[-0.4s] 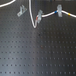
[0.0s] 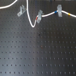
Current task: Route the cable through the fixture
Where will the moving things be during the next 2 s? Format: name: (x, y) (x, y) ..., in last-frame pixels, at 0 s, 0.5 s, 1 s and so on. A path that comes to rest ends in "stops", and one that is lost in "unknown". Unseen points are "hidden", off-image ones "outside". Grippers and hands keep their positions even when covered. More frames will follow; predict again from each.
white cable with colored markers: (36, 21) (34, 21) (33, 20) (34, 18) (34, 17)

